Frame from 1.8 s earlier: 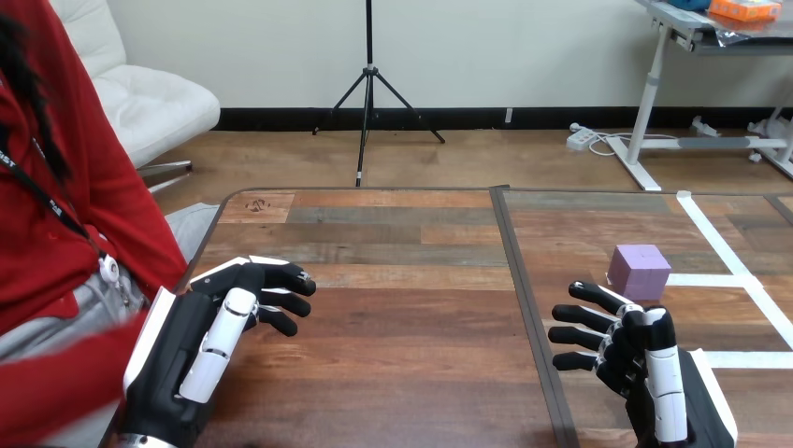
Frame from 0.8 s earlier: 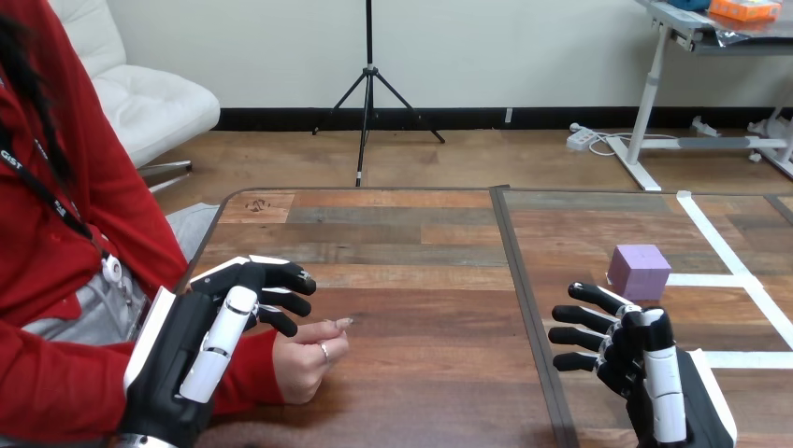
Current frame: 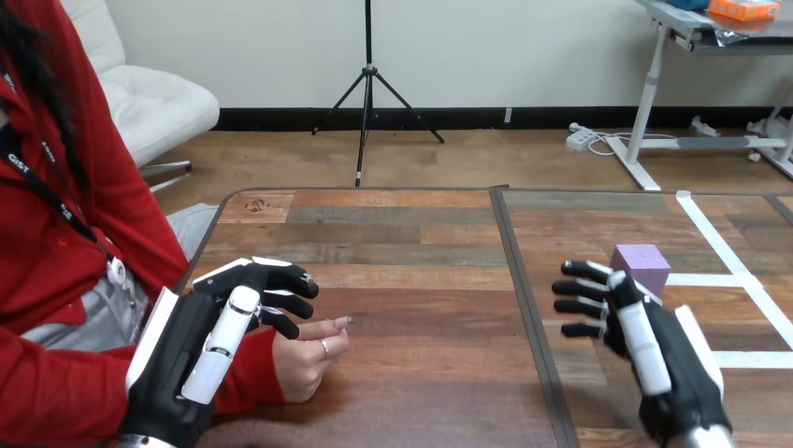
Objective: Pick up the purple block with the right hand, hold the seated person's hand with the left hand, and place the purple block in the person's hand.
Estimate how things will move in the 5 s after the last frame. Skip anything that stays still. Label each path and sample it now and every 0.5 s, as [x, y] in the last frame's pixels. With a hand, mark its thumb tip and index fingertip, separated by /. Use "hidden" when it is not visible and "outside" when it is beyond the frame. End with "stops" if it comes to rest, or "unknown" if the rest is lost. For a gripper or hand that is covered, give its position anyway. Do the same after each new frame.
left robot hand: [254, 272]/[315, 290] [253, 271]/[315, 293] [255, 272]/[316, 295] [258, 274]/[317, 297] [258, 274]/[317, 299] [258, 275]/[317, 301] [257, 272]/[315, 299] [255, 269]/[311, 296] [249, 265]/[304, 293] stops
right robot hand: [617, 278]/[565, 267] [610, 240]/[572, 238] [608, 214]/[582, 217] [607, 191]/[592, 198] [605, 178]/[597, 188] [597, 175]/[603, 185] [583, 189]/[607, 192] [569, 209]/[608, 203] [567, 227]/[616, 216] [569, 235]/[621, 224] [571, 232]/[624, 229]

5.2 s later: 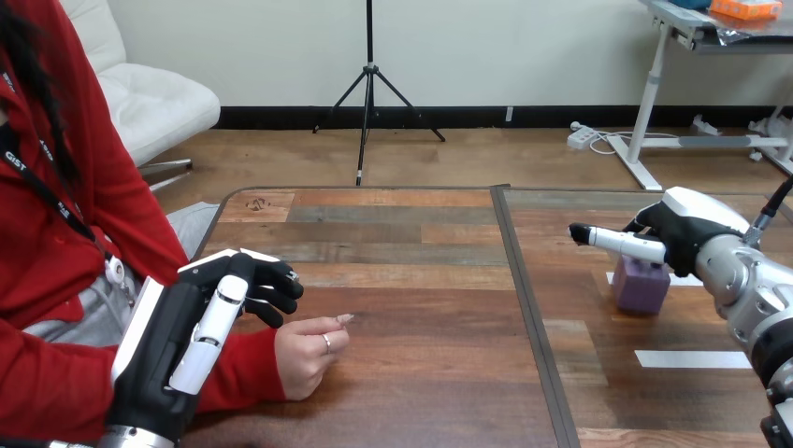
right robot hand: [572, 231]/[626, 231] [574, 230]/[626, 231] [570, 229]/[619, 229] [567, 227]/[613, 225] [565, 223]/[610, 222] [571, 207]/[613, 210] [570, 199]/[615, 204] [566, 226]/[614, 222] [570, 256]/[624, 226] [575, 276]/[632, 231] [574, 266]/[634, 239]

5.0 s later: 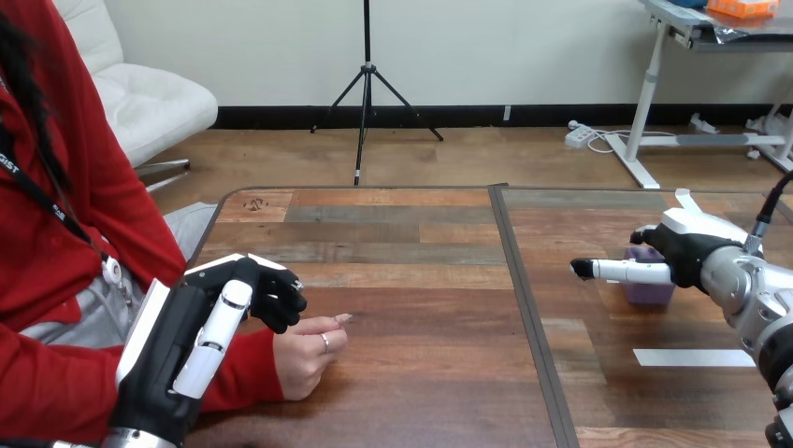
purple block: [649, 275] [651, 276] [650, 279] [647, 282] [646, 286] [646, 293] [644, 307] stops
right robot hand: [574, 266]/[634, 239] [577, 270]/[638, 243] [583, 276]/[640, 244] [593, 286]/[643, 241] [607, 297]/[644, 248] [614, 299]/[644, 251] [605, 290]/[639, 256] [592, 268]/[632, 248] [584, 247]/[625, 234] [579, 231]/[623, 220] [577, 221]/[624, 212]

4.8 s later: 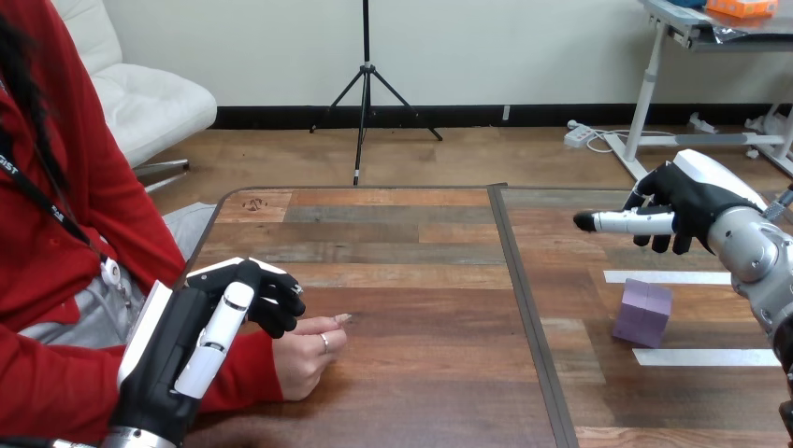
right robot hand: [577, 220]/[624, 210] [577, 223]/[624, 214] [575, 231]/[615, 220] [580, 253]/[626, 231] [586, 275]/[636, 244] [590, 300]/[640, 261] [597, 314]/[642, 268] [605, 329]/[643, 273] [617, 342]/[641, 278] [629, 351]/[644, 282] [633, 354]/[646, 284]

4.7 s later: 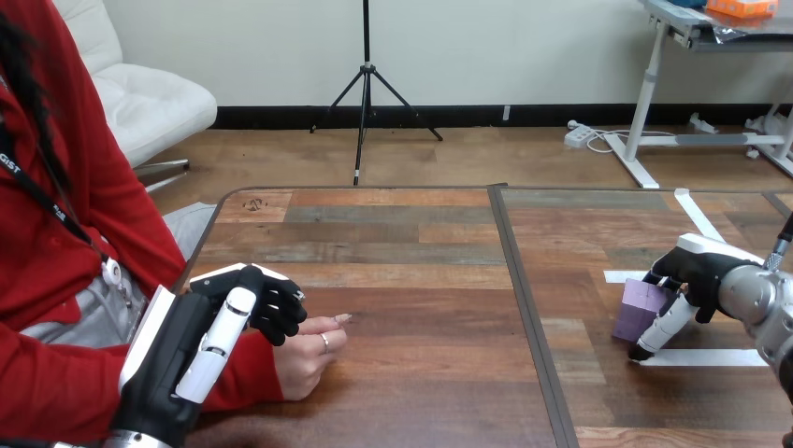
left robot hand: [252, 274]/[302, 314] [251, 274]/[301, 315] [251, 274]/[300, 315] [250, 274]/[299, 316] [252, 274]/[299, 315] [262, 280]/[302, 312] [289, 314]/[301, 308] [313, 377]/[291, 300] [307, 408]/[285, 294] [304, 418]/[288, 300] [294, 424]/[283, 309]
right robot hand: [633, 355]/[646, 283] [633, 353]/[646, 285] [632, 350]/[647, 286] [632, 348]/[648, 287] [632, 348]/[648, 287] [632, 346]/[649, 286] [629, 344]/[646, 284] [626, 342]/[642, 282] stops

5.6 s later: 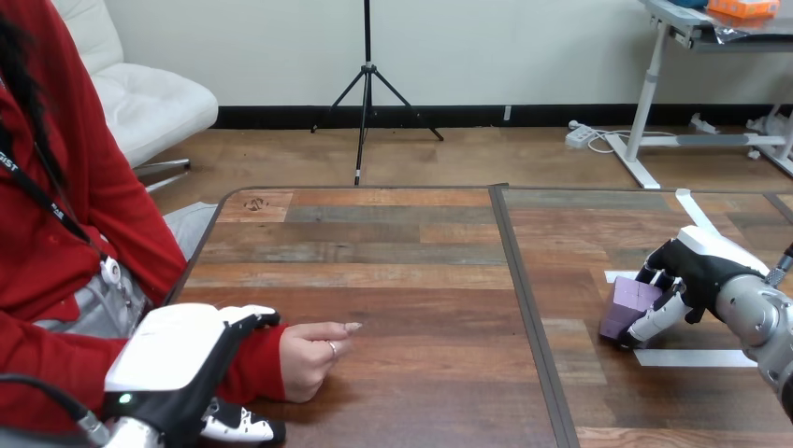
purple block: [629, 311] [629, 311] [627, 310] [626, 308] [626, 308] [626, 308] [626, 308] [626, 307] [624, 304] [620, 296] [617, 288]
left robot hand: [281, 432]/[278, 319] [280, 419]/[288, 311] [279, 405]/[289, 308] [277, 397]/[285, 312] [271, 389]/[283, 316] [271, 385]/[286, 316] [274, 383]/[285, 315] [277, 380]/[283, 315] [281, 380]/[281, 314] [286, 386]/[281, 316] [289, 391]/[280, 318]
right robot hand: [622, 339]/[639, 280] [622, 339]/[639, 280] [620, 339]/[638, 279] [618, 337]/[637, 277] [618, 337]/[637, 277] [618, 337]/[637, 277] [618, 336]/[636, 277] [617, 336]/[636, 276] [616, 333]/[634, 274] [610, 325]/[629, 267] [605, 318]/[626, 260]
person's hand: [361, 325]/[347, 340] [371, 334]/[354, 348] [380, 340]/[363, 353] [389, 343]/[372, 356] [395, 347]/[378, 359] [397, 347]/[381, 359] [399, 344]/[383, 357] [401, 341]/[385, 354] stops

